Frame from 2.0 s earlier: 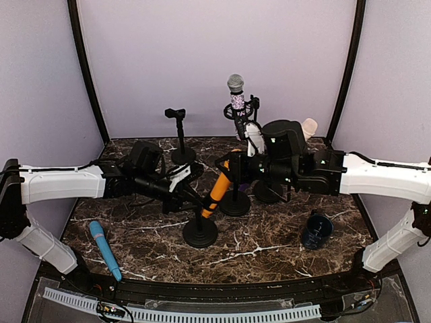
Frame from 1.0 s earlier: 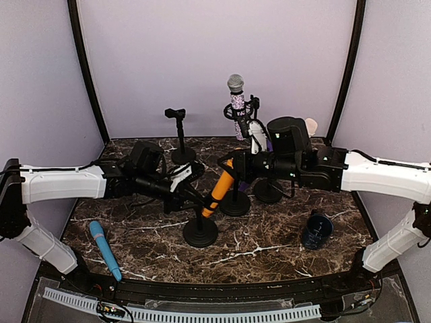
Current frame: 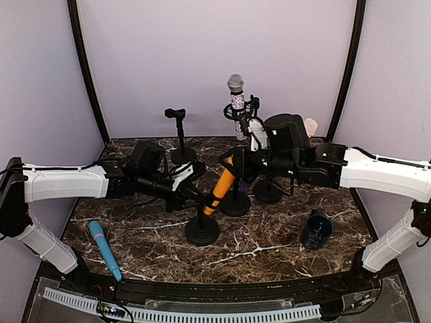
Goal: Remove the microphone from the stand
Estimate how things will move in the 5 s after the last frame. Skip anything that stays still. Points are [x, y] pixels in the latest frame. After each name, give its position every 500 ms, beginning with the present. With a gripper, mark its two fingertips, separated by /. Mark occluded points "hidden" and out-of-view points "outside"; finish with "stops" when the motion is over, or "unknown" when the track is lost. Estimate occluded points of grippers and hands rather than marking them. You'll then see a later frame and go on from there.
orange microphone: [225, 178] [227, 178] [227, 178] [228, 177] [229, 177] [231, 177] [232, 177] [234, 177] [236, 177] stops
robot's right gripper: [221, 158]/[233, 157] [222, 160]/[232, 158] [223, 160]/[233, 158] [226, 158]/[237, 158] [226, 158]/[237, 158] [227, 160]/[236, 159] [229, 159]/[239, 158] [231, 157]/[241, 158] [233, 160]/[242, 159] [235, 158]/[244, 158] [236, 157]/[246, 157]

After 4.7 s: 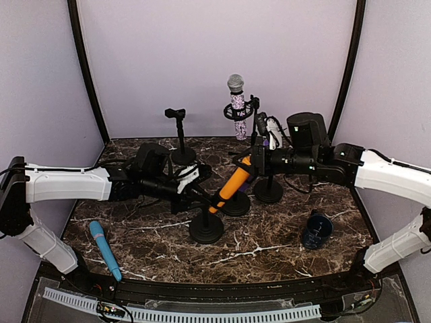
orange microphone: [238, 177] [239, 176] [241, 176] [242, 175] [242, 175] [245, 170] [251, 157] [257, 145] [262, 140] [267, 147] [266, 150]
black round-base microphone stand: [207, 222] [208, 221] [209, 221] [209, 221] [209, 221] [207, 218] [202, 211] [196, 204] [195, 189] [203, 162] [209, 146]
robot's left gripper: [207, 197]/[208, 203] [208, 197]/[209, 203] [208, 197]/[210, 203] [209, 197]/[210, 203] [209, 198]/[210, 203] [209, 198]/[210, 203] [209, 197]/[210, 203] [205, 192]/[207, 198] [188, 163]/[191, 167] [203, 136]/[207, 139] [204, 126]/[212, 132]
robot's right gripper: [235, 158]/[245, 158] [237, 156]/[247, 157] [238, 156]/[247, 156] [241, 157]/[250, 157] [239, 158]/[248, 156] [240, 157]/[248, 154] [250, 141]/[258, 141] [262, 119]/[270, 121] [271, 116]/[278, 118] [281, 121]/[287, 122] [278, 123]/[285, 125]

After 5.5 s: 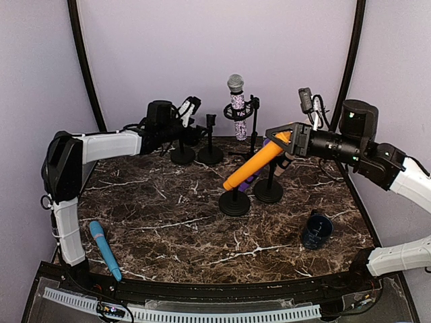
orange microphone: [259, 159] [230, 183] [189, 215] [168, 230] [161, 236] [155, 249] [130, 263] stops
robot's left gripper: [194, 121]/[208, 131] [170, 104]/[186, 112] [138, 123]/[156, 129] [132, 123]/[150, 131] [132, 125]/[150, 132] [133, 127]/[151, 135] [133, 128]/[151, 136] [142, 133]/[158, 143] [199, 159]/[209, 175] [233, 167]/[240, 181] [238, 172]/[243, 182]
robot's right gripper: [267, 133]/[273, 134] [228, 162]/[235, 161] [178, 193]/[187, 191] [160, 209]/[168, 209] [155, 213]/[165, 215] [154, 217]/[169, 219] [156, 203]/[174, 202] [185, 170]/[207, 166] [245, 125]/[269, 125] [268, 126]/[292, 128] [273, 129]/[297, 132]

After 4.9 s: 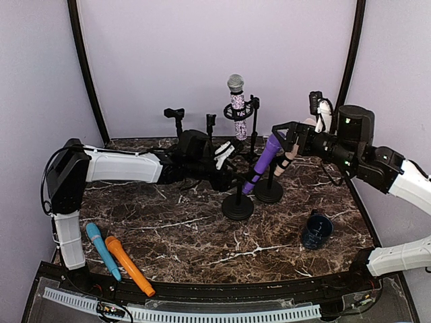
purple microphone: [263, 162] [263, 162] [263, 161] [245, 170] [234, 176] [233, 178] [233, 178] [234, 178] [238, 178] stops
black round-base microphone stand: [239, 199] [239, 199] [239, 199] [222, 209] [212, 217] [210, 219] [211, 219] [211, 219] [214, 219] stops
robot's left gripper: [237, 171]/[244, 182] [241, 172]/[245, 179] [242, 174]/[245, 179] [224, 185]/[226, 190] [211, 195]/[213, 200] [211, 195]/[213, 200] [211, 195]/[213, 200] [212, 194]/[214, 199] [215, 194]/[217, 199] stops
robot's right gripper: [274, 128]/[297, 131] [271, 133]/[293, 135] [270, 134]/[293, 136] [267, 132]/[288, 134] [250, 143]/[267, 144] [226, 168]/[245, 163] [227, 157]/[239, 155] [229, 157]/[239, 155] [232, 158]/[242, 155] [234, 159]/[242, 156] [239, 153]/[249, 154]

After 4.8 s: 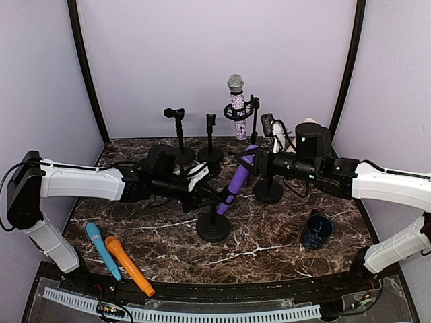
purple microphone: [240, 177] [242, 177] [243, 176] [244, 176] [245, 175] [246, 174] [246, 173] [247, 172] [249, 168] [251, 166] [263, 150]
robot's right gripper: [237, 156]/[246, 154] [242, 151]/[252, 153] [242, 153]/[252, 153] [241, 156]/[249, 155] [244, 153]/[253, 153] [247, 150]/[256, 151] [243, 151]/[251, 150] [242, 152]/[250, 149] [248, 144]/[258, 144] [250, 141]/[260, 142] [264, 126]/[273, 127]

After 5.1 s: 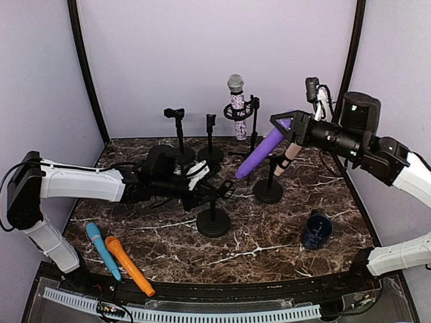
purple microphone: [268, 143] [271, 149] [261, 163] [244, 183] [228, 201] [212, 212] [197, 220] [177, 229] [153, 242] [136, 249] [135, 250]
black round-base microphone stand: [214, 214] [195, 183] [199, 166] [199, 162] stops
robot's left gripper: [215, 190]/[217, 195] [197, 160]/[201, 164] [198, 143]/[202, 146] [193, 138]/[202, 143] [186, 132]/[200, 141] [159, 124]/[175, 133] [150, 124]/[166, 135] [151, 125]/[167, 136] [151, 125]/[167, 136] [151, 126]/[167, 136] [155, 129]/[171, 140]
robot's right gripper: [272, 118]/[282, 120] [276, 124]/[285, 125] [267, 138]/[275, 139] [244, 159]/[252, 159] [226, 176]/[234, 176] [208, 187]/[215, 188] [190, 196]/[198, 197] [173, 201]/[181, 205] [165, 215]/[177, 218] [165, 205]/[180, 207] [188, 176]/[209, 174]

